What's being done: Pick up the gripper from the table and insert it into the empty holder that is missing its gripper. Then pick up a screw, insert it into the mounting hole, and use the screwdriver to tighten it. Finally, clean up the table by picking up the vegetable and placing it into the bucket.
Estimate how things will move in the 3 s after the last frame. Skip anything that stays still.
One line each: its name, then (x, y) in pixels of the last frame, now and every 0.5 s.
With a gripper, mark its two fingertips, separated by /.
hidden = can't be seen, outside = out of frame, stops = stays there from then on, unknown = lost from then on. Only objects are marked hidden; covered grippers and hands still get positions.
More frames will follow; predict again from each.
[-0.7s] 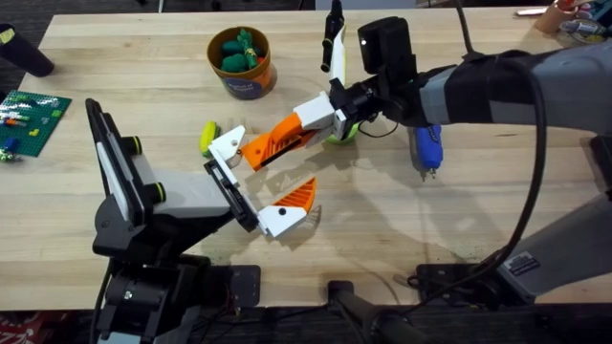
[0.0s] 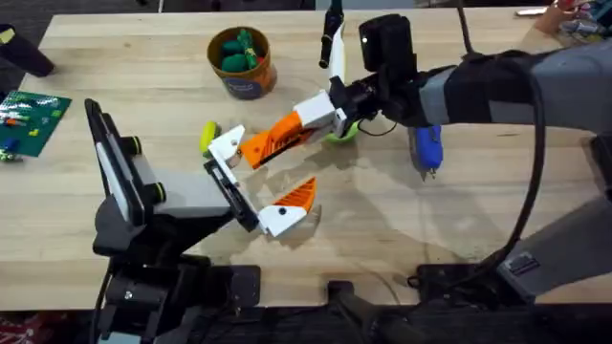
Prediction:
right gripper: (256, 161)/(261, 165) (255, 160)/(260, 163) (248, 164)/(253, 168) (242, 166)/(247, 170) (239, 161)/(245, 166) (238, 159)/(247, 163) (237, 158)/(249, 161)

